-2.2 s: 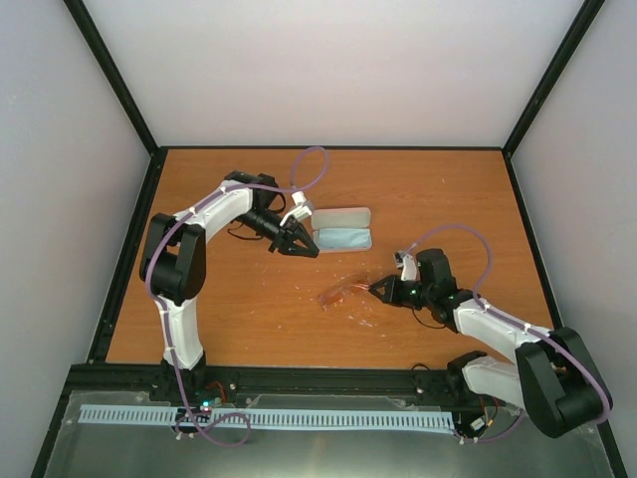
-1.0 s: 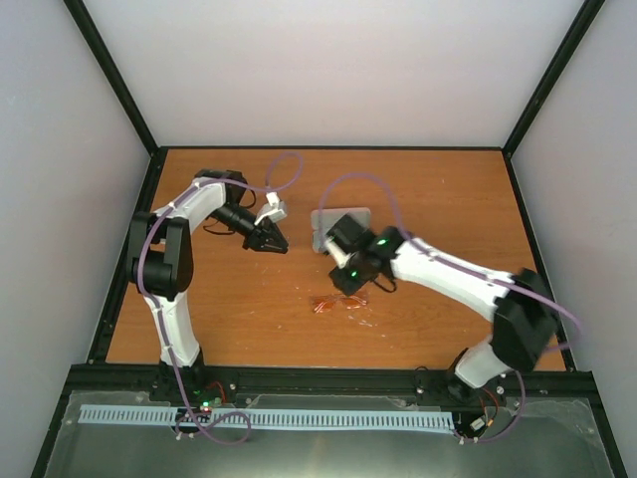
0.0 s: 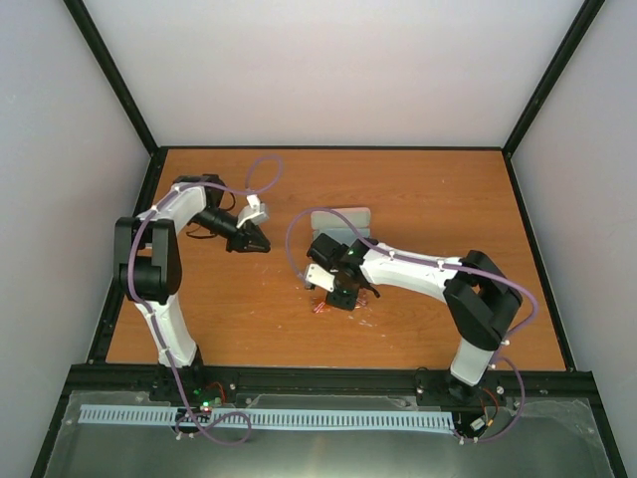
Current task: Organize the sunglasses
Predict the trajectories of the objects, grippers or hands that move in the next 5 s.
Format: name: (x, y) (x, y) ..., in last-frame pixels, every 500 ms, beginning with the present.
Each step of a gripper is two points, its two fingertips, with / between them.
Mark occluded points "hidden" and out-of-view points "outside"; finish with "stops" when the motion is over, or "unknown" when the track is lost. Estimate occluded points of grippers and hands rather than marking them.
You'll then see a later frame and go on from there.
orange translucent sunglasses: (339, 301) (339, 301) hidden hidden hidden hidden (341, 243) stops
robot's right gripper: (337, 305)/(342, 288) (337, 309)/(340, 294) (338, 300)/(339, 297) (340, 268)/(341, 266) (352, 245)/(352, 243) (350, 237)/(350, 235) (344, 238)/(344, 236) (343, 235)/(343, 233) (342, 239)/(342, 237) (343, 241)/(342, 233) (341, 238)/(341, 226)

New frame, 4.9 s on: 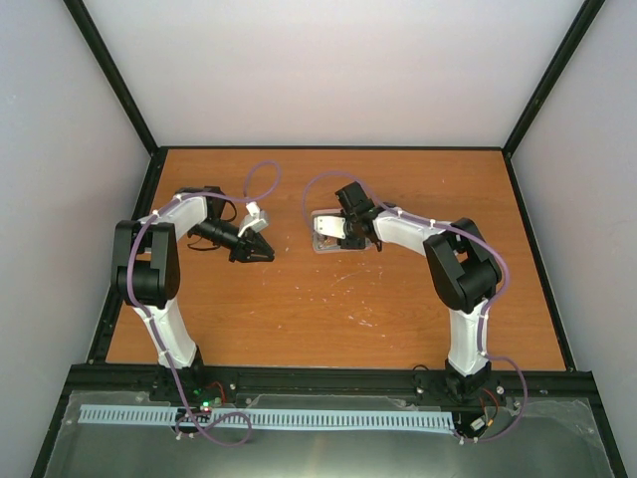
robot's left gripper: (273, 254)/(273, 258) (273, 253)/(273, 258) (276, 232)/(276, 236) (287, 194)/(288, 196) (306, 203)/(307, 206) (311, 209)/(312, 212) (321, 234)/(321, 237) (324, 247)/(325, 249) (325, 247)/(325, 249) (322, 225)/(323, 227) (332, 233)/(333, 236)
robot's right gripper: (342, 239)/(342, 228) (341, 239)/(343, 226) (354, 236)/(360, 222) (397, 242)/(398, 242) (371, 266)/(371, 267) (365, 261)/(365, 262) (371, 253)/(372, 253) (367, 239)/(367, 240) (363, 238)/(363, 238) stops

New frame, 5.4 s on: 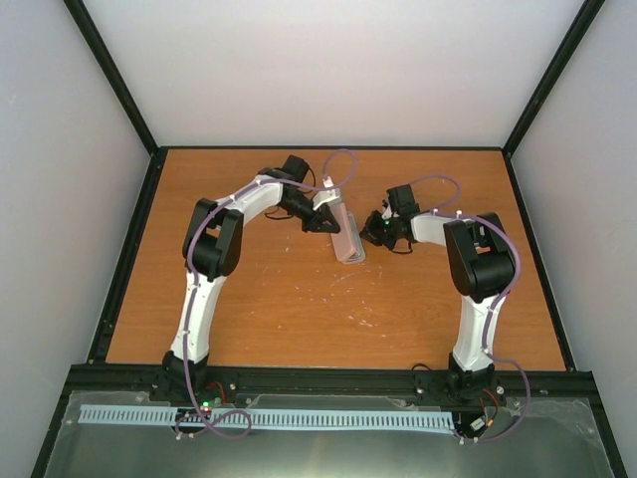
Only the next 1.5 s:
robot's left gripper: (339, 230)/(340, 232) (345, 237)/(345, 239) (328, 192)/(331, 217) (285, 246)/(298, 271)
robot's right gripper: (360, 236)/(360, 237) (358, 236)/(359, 237) (398, 234)/(404, 238) (411, 245)/(422, 250)

